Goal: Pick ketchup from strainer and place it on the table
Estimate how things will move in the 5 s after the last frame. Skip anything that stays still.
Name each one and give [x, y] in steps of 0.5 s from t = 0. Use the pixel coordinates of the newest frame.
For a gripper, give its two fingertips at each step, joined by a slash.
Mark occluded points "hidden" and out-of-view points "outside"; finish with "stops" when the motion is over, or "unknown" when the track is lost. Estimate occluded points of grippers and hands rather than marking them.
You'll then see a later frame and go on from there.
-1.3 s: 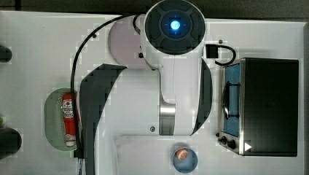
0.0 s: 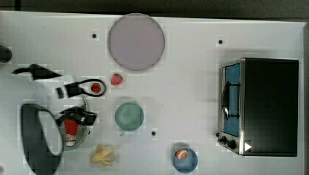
red ketchup bottle: [71, 118] [71, 118] [71, 118] [71, 118] [71, 118] hidden hidden [60, 108] [66, 82] [128, 76] [171, 74]
gripper: [90, 116]/[63, 103] [64, 118]/[36, 110] [55, 119]/[28, 118] [71, 124]/[49, 124] [77, 119]/[55, 118] [75, 110]/[61, 109] [78, 116]/[64, 114] [58, 110]/[42, 105] [63, 84]/[44, 77] [147, 64]/[129, 58] [198, 74]/[184, 67]

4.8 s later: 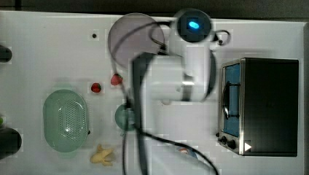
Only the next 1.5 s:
gripper: [187, 68]/[170, 61] [190, 85]/[176, 78] [169, 95]/[156, 90] [169, 99]/[151, 94]

